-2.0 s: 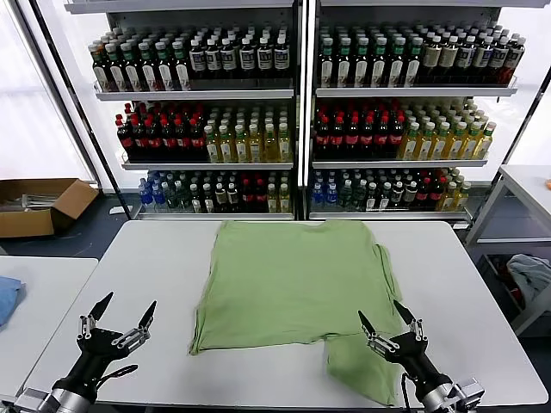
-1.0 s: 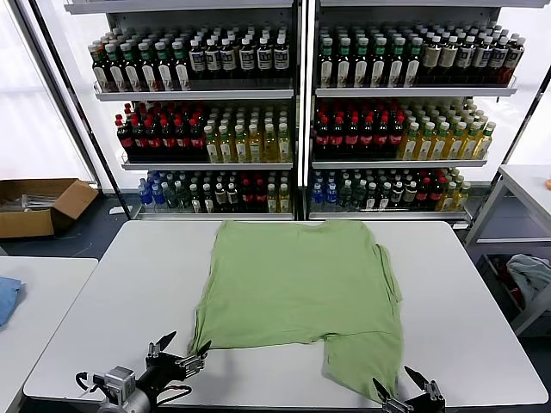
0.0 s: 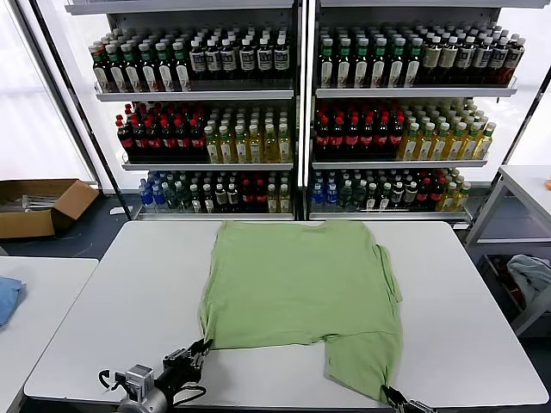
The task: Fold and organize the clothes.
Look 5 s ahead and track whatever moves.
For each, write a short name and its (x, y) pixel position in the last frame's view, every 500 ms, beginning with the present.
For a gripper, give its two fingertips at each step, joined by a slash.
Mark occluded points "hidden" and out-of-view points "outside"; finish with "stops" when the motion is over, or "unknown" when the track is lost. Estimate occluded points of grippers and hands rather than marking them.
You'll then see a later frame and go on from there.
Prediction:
green polo shirt: (301, 293) (301, 295) (300, 299) (298, 302) (298, 293) (298, 281) (296, 274) stops
robot's left gripper: (206, 345)/(211, 346) (207, 344)/(209, 344) (200, 349)/(202, 349) (199, 344)/(201, 345) (206, 315)/(208, 315) (209, 292)/(210, 293) (206, 276)/(208, 276) (195, 277)/(206, 276) (185, 292)/(212, 288) (190, 301)/(212, 297) (195, 301)/(200, 300)
robot's right gripper: (384, 386)/(382, 387) (380, 387)/(377, 388) (372, 393)/(369, 394) (369, 373)/(367, 374) (372, 323)/(370, 323) (377, 283)/(376, 284) (379, 265)/(377, 265) (381, 256)/(368, 256) (400, 274)/(371, 277) (389, 308)/(368, 311) (376, 315)/(373, 315)

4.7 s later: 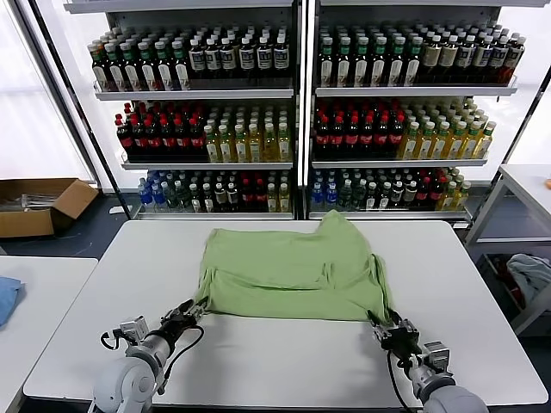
green polo shirt: (295, 273) (293, 276) (290, 291) (286, 315) (283, 325) stops
robot's left gripper: (193, 301)/(208, 298) (194, 303)/(196, 303) (184, 319)/(186, 318) (161, 355)/(163, 354) (145, 349)/(160, 347) (157, 313)/(189, 314) (166, 283)/(194, 286) (172, 268)/(198, 270) (180, 269)/(206, 270) (195, 271)/(210, 272) (201, 272)/(202, 272)
robot's right gripper: (383, 311)/(369, 314) (377, 317)/(374, 318) (381, 333)/(379, 334) (386, 366)/(382, 368) (401, 332)/(375, 337) (377, 269)/(349, 276) (359, 247)/(335, 254) (348, 240)/(326, 246) (341, 243)/(326, 247) (334, 248)/(331, 249) (330, 240)/(328, 240)

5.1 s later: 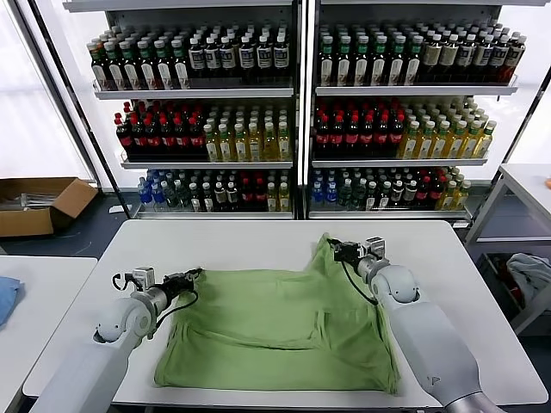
green polo shirt: (282, 326) (278, 324) (275, 323) (275, 339) (278, 347) (279, 348) (279, 348) (279, 348) (279, 348) (213, 339) (168, 333)
robot's left gripper: (200, 272)/(201, 272) (191, 264)/(193, 264) (182, 266)/(183, 266) (179, 294)/(181, 295) (180, 331)/(183, 332) (148, 325)/(171, 326) (148, 343)/(182, 336) (165, 351)/(184, 347) (171, 350)/(174, 349) (84, 319)/(86, 318) (85, 285)/(87, 284)
robot's right gripper: (330, 238)/(328, 238) (333, 233)/(331, 234) (346, 248)/(344, 248) (365, 284)/(363, 284) (386, 324)/(380, 325) (428, 286)/(400, 288) (438, 276)/(400, 279) (439, 267)/(401, 269) (454, 269)/(417, 267) (490, 277)/(451, 271) (503, 283)/(464, 275)

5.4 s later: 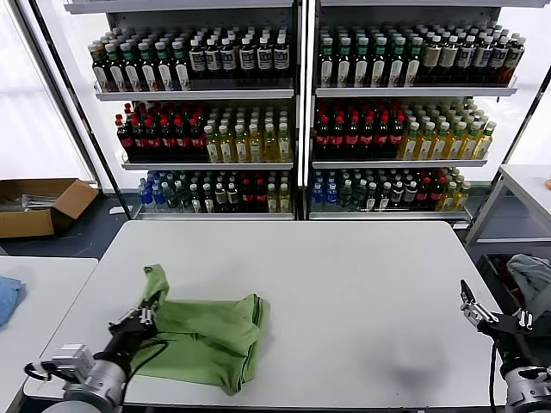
green polo shirt: (197, 338) (200, 339) (202, 340) (202, 341) (202, 341) (204, 341) (207, 341) (130, 330) (54, 319) (90, 322) (155, 323)
robot's left gripper: (156, 292)/(159, 292) (216, 317)/(222, 317) (225, 320)/(251, 321) (150, 301)/(184, 299) (132, 322)/(165, 316) (153, 331)/(180, 326) (165, 331)/(173, 330) (105, 326)/(108, 324) (1, 289)/(5, 288) (76, 283)/(79, 282) (200, 306)/(203, 305)
robot's right gripper: (500, 290)/(461, 282) (498, 291)/(459, 283) (492, 293)/(452, 285) (477, 298)/(439, 292) (476, 303)/(438, 298) (476, 304)/(437, 299) (472, 302)/(433, 297) (464, 301)/(425, 296) (458, 300)/(420, 296) stops

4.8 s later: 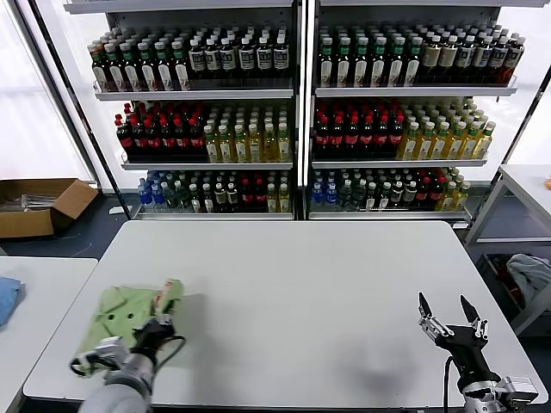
green polo shirt: (129, 326) (186, 320) (209, 322) (209, 322) (215, 323) (254, 324) (295, 321) stops
robot's left gripper: (162, 301)/(165, 301) (228, 296)/(231, 295) (224, 288)/(243, 281) (181, 286)/(208, 271) (166, 284)/(194, 268) (162, 286)/(189, 268) (160, 289)/(188, 271) (159, 295)/(189, 279) (163, 299)/(192, 282) (160, 301)/(190, 285) (159, 293)/(190, 278)
robot's right gripper: (459, 298)/(420, 294) (440, 295)/(401, 293) (368, 297)/(335, 298) (275, 312)/(245, 318) (253, 319)/(241, 323) (300, 319)/(298, 321) (351, 303)/(339, 310) (342, 287)/(313, 301) (340, 298)/(311, 309) (318, 295)/(287, 306) (324, 280)/(291, 290)

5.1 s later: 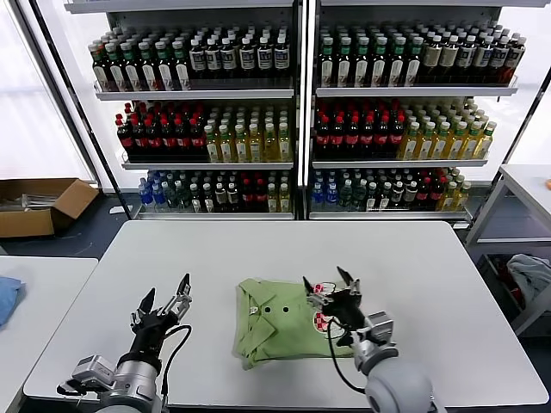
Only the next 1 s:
robot's left gripper: (157, 290)/(189, 276) (152, 281)/(187, 277) (116, 274)/(154, 275)
robot's right gripper: (334, 271)/(300, 280) (393, 265)/(358, 271) (445, 279)/(408, 281)

